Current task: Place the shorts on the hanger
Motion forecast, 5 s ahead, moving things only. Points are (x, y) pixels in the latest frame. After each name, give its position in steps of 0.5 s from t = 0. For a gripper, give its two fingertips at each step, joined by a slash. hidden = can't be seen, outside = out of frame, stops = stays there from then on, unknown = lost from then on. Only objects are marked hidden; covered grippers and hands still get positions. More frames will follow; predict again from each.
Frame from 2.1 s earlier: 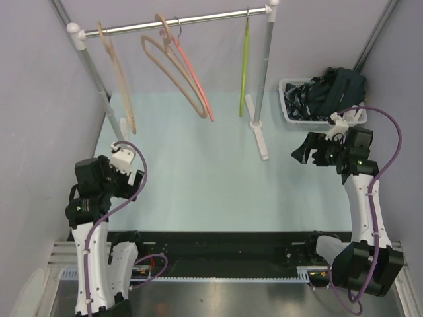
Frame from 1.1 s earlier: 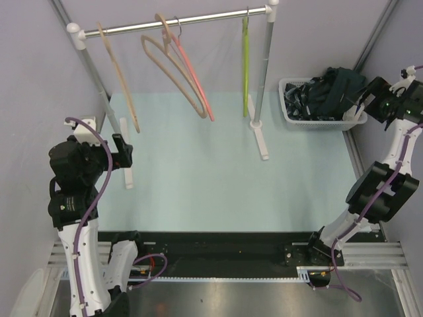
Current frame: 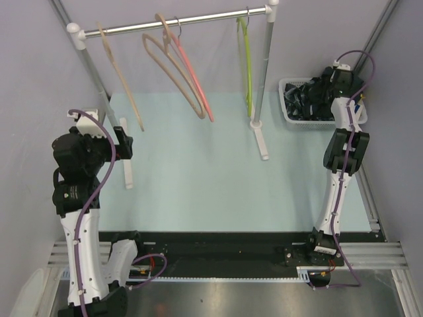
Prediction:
dark shorts: (335, 92) (333, 90) (310, 128) (286, 170) (254, 192) (245, 197) (245, 197) (245, 197) (245, 197) (244, 200) (237, 207)
green hanger: (247, 64) (247, 63) (248, 63) (249, 62) (251, 59) (255, 48) (263, 56) (254, 52) (262, 62) (252, 64) (254, 62)
robot's left gripper: (104, 138)/(131, 138) (100, 139)/(128, 139) (104, 144)/(133, 150) (128, 165)/(150, 185) (141, 177)/(157, 200) (165, 187)/(170, 212) (209, 196)/(209, 216) (220, 206)/(224, 221) (217, 207)/(220, 213) (217, 202)/(217, 202) (193, 204)/(193, 204)
robot's right gripper: (326, 98)/(331, 99) (339, 75)/(339, 75) (345, 61)/(345, 61) (293, 143)/(293, 143) (251, 173)/(251, 171) (260, 164)/(270, 151) (245, 186)/(251, 172) (243, 189)/(248, 177) (245, 192)/(251, 180) (250, 183)/(250, 183) (263, 176)/(263, 176)

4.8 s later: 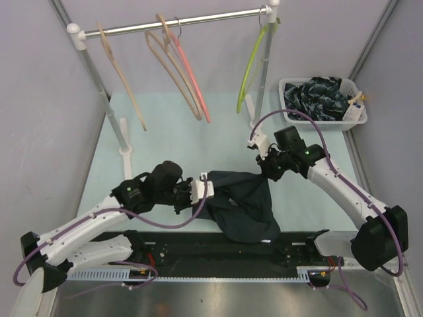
dark shorts: (240, 205) (231, 213) stops
green hanger: (255, 62) (251, 61) (249, 62) (257, 64) (258, 62) (259, 60) (263, 56) stops
robot's left gripper: (200, 202)/(200, 202) (182, 212)/(182, 217) (183, 211)/(181, 229) (184, 213)/(182, 232) (184, 212)/(183, 231) (182, 207)/(182, 226) (180, 204)/(179, 225) (181, 212)/(180, 230) (192, 197)/(194, 212) (186, 204)/(186, 219) (204, 199)/(200, 224)
robot's right gripper: (263, 175)/(263, 175) (261, 192)/(268, 178) (276, 215)/(273, 195) (271, 226)/(261, 210) (265, 225)/(259, 219) (257, 195)/(257, 195) (261, 190)/(261, 190) (263, 190)/(263, 190) stops

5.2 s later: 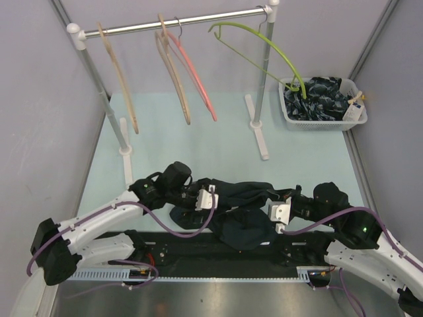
dark shorts: (229, 212) (229, 212) (230, 212) (230, 212) (234, 195) (238, 181) (237, 193) (234, 198) (231, 202) stops
robot's left gripper: (209, 197)/(206, 221) (216, 201)/(211, 225) (209, 197)/(207, 216) (197, 211)/(195, 222) (201, 177)/(201, 177) (181, 139)/(181, 139) (184, 181)/(184, 181) (187, 198)/(188, 200) (187, 198)/(190, 219) (178, 197)/(181, 222) (172, 196)/(177, 220)
robot's right gripper: (266, 192)/(266, 192) (266, 192)/(266, 192) (267, 192)/(267, 192) (267, 191)/(267, 191) (276, 162)/(276, 162) (294, 121)/(294, 121) (273, 160)/(273, 160) (263, 178)/(263, 178) (262, 187)/(269, 165) (278, 143)/(300, 119) (263, 89)/(288, 78)

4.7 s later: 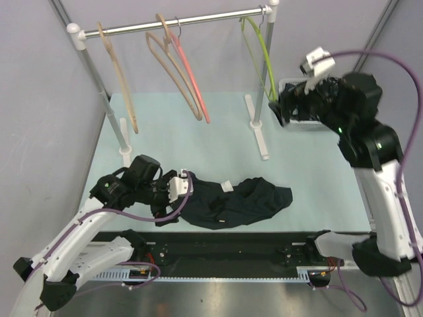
green hanger: (261, 60) (262, 59) (259, 59) (257, 61) (256, 99) (247, 161) (236, 197) (233, 205) (235, 200) (239, 191) (250, 179)
robot's left gripper: (175, 195)/(178, 220) (173, 195)/(177, 220) (173, 195)/(178, 219) (173, 193)/(178, 218) (176, 194)/(179, 218) (174, 181)/(183, 209) (175, 186)/(181, 213) (183, 205)/(183, 205) (186, 205)/(186, 205) (189, 199)/(189, 200) (188, 183)/(193, 197)
robot's right gripper: (271, 104)/(297, 86) (263, 86)/(280, 80) (268, 85)/(268, 85) (269, 79)/(270, 79) (279, 130)/(280, 130) (286, 190)/(286, 189) (278, 210)/(278, 209) (276, 216)/(275, 207) (247, 202)/(248, 178) (226, 188)/(226, 185) (251, 173)/(251, 172)

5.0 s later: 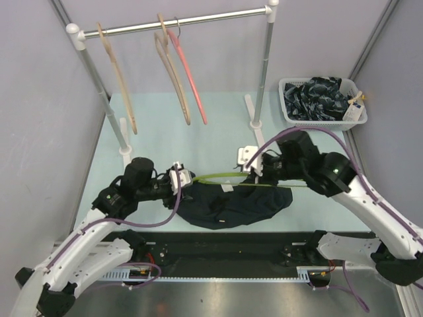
green hanger: (250, 179) (265, 184) (270, 192) (266, 200) (263, 202) (261, 201) (255, 192) (245, 188) (240, 188) (240, 189) (240, 194)
robot's left gripper: (188, 184)/(192, 198) (189, 178)/(195, 190) (187, 177)/(195, 189) (187, 179)/(194, 191) (193, 191)/(196, 199) (192, 200)/(192, 200) (190, 200)/(190, 200) (194, 193)/(194, 193) (189, 184)/(191, 202) (197, 191)/(197, 201) (198, 198)/(198, 201)
robot's right gripper: (248, 175)/(248, 174) (265, 176)/(265, 174) (261, 184)/(261, 183) (259, 200)/(258, 198) (256, 200)/(256, 198) (254, 198)/(254, 196) (249, 186)/(248, 185) (237, 183)/(237, 182) (233, 183)/(233, 182) (231, 187)/(230, 185) (242, 194)/(243, 165)

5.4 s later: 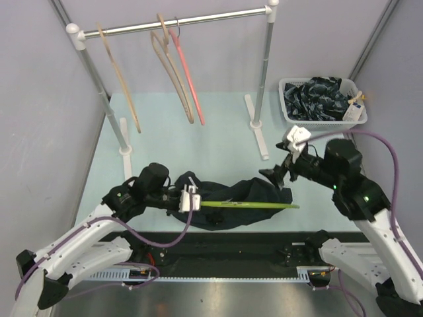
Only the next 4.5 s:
green hanger: (241, 205) (245, 219) (246, 215) (243, 206) (237, 194) (235, 188) (233, 183) (231, 183) (228, 192) (226, 201)
robot's left gripper: (197, 204)/(196, 208) (202, 207)/(201, 210) (202, 207)/(202, 210) (198, 202)/(198, 206) (190, 198)/(190, 202) (184, 195)/(185, 199) (185, 195)/(185, 198) (187, 190)/(187, 193) (186, 197)/(186, 201) (186, 204)/(186, 207)
robot's right gripper: (259, 169)/(275, 145) (256, 180)/(268, 168) (249, 187)/(259, 174) (262, 189)/(267, 182) (272, 186)/(272, 186) (290, 175)/(290, 175) (295, 175)/(295, 175) (281, 175)/(291, 160) (266, 186)/(268, 162) (260, 212)/(256, 187)

